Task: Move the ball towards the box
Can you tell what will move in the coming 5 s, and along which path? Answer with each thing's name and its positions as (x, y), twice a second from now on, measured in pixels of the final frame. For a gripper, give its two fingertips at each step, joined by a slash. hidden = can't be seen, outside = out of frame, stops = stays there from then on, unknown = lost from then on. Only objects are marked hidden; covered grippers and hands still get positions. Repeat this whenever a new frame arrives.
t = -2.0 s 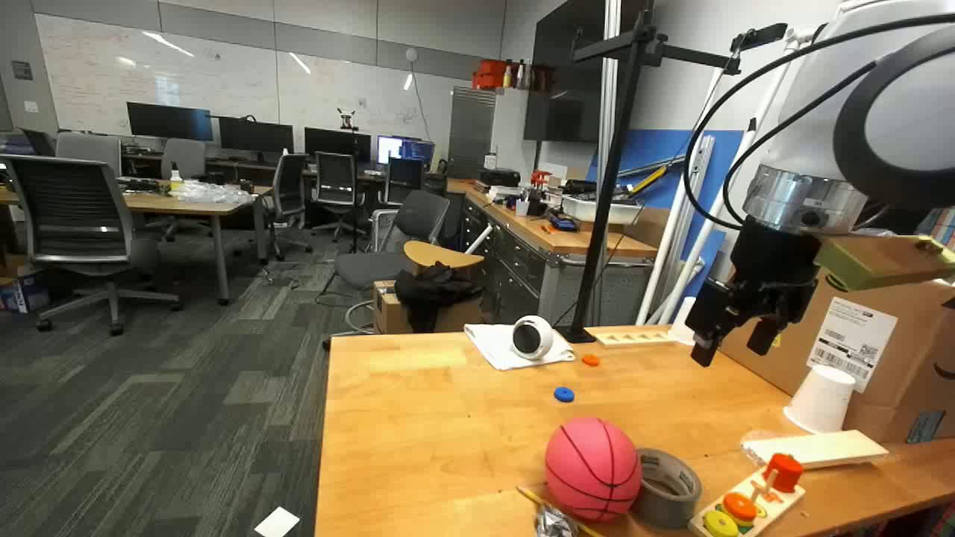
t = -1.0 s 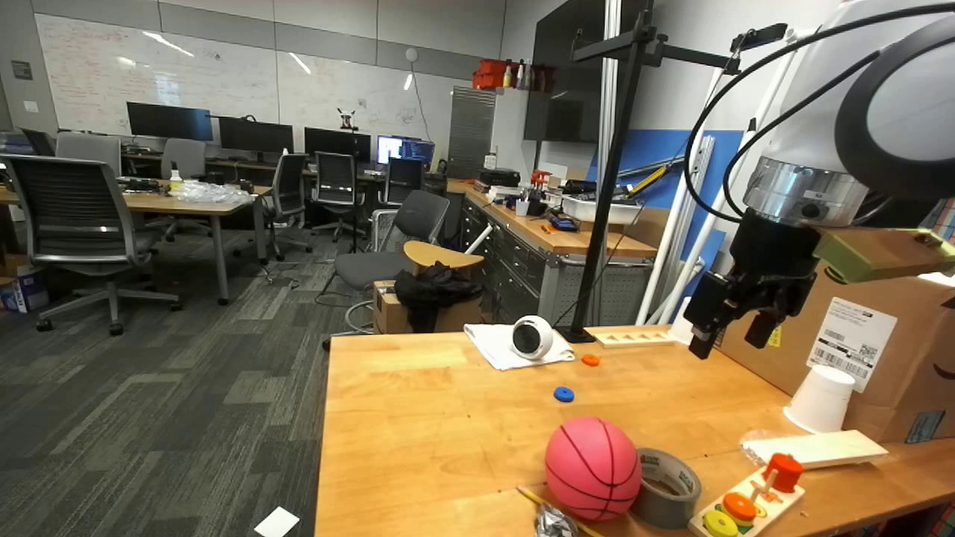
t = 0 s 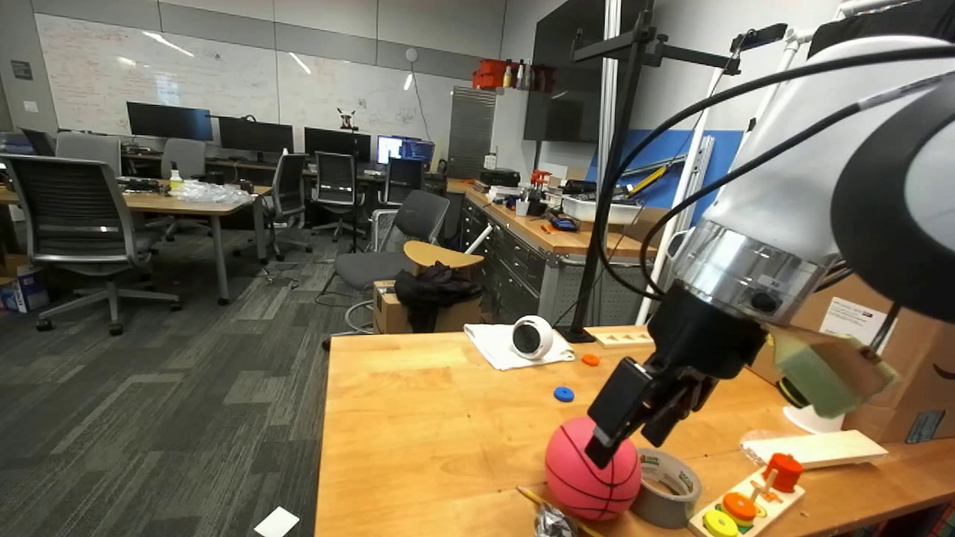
pink basketball: (592, 468) (594, 466) (595, 463) (605, 431) (625, 415) (680, 412) (726, 406) (717, 393) (668, 383) (625, 381) (631, 393)
gripper: (649, 437)/(599, 457) (578, 500)/outside (579, 500)/outside (644, 376)/(640, 418) (670, 358)/(663, 405) (651, 471)/(632, 520) (676, 483)/(657, 526) (702, 467)/(687, 508) (684, 429)/(670, 466) (632, 397)/(610, 422) (583, 399)/(555, 419)

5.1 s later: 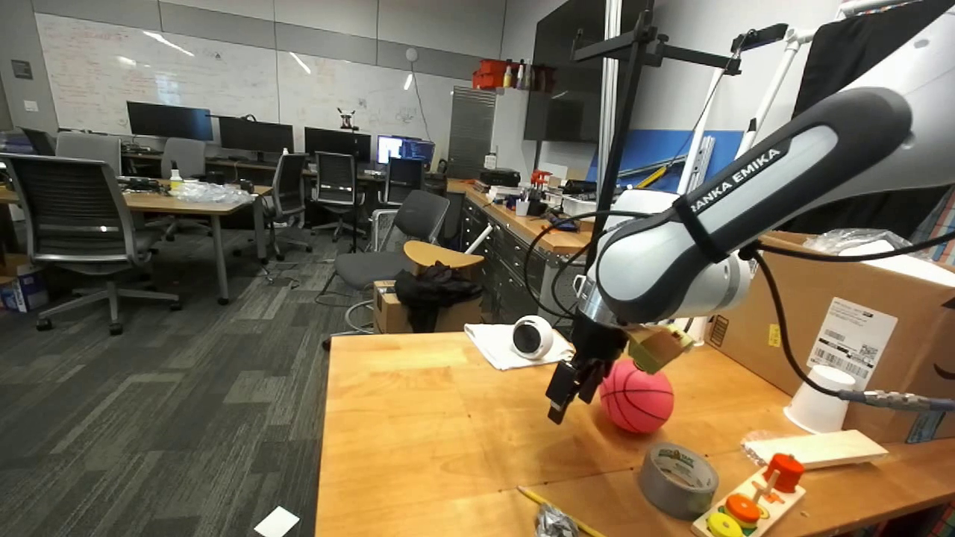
pink basketball: (636, 397) (677, 400) (718, 404) (703, 410) (663, 408) (648, 395) (666, 396) (684, 401) (683, 401) (677, 401) (667, 400)
gripper: (583, 401)/(556, 421) (655, 342)/(637, 373) (690, 311)/(673, 354) (710, 376)/(686, 421) (709, 377)/(685, 422) (672, 388)/(644, 427) (656, 397)/(619, 423) (701, 352)/(666, 376) (705, 280)/(669, 309) (642, 363)/(596, 382) (610, 421)/(562, 431)

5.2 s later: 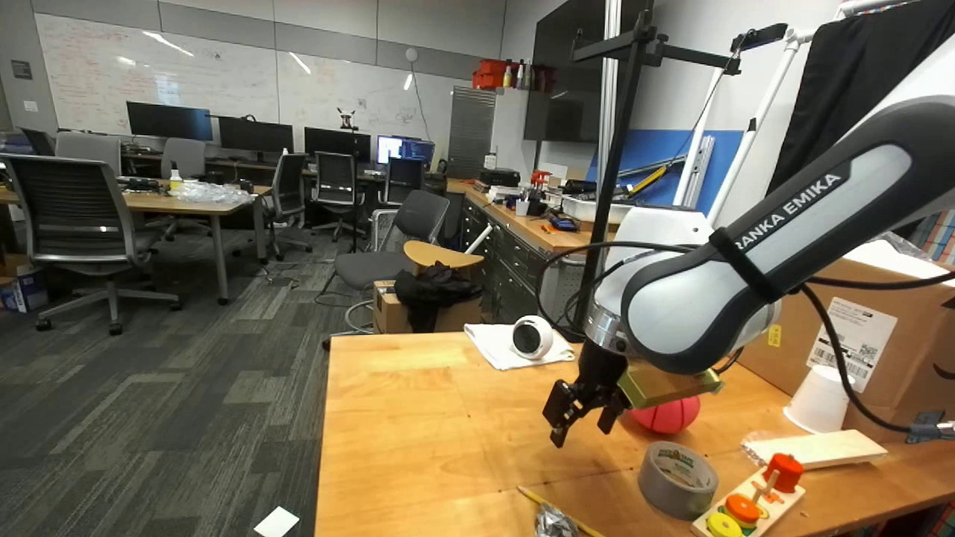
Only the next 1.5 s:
pink basketball: (662, 400) (698, 390) (740, 376) (744, 364)
gripper: (601, 430)/(557, 443) (666, 386)/(634, 411) (697, 291)/(666, 323) (687, 313)/(653, 345)

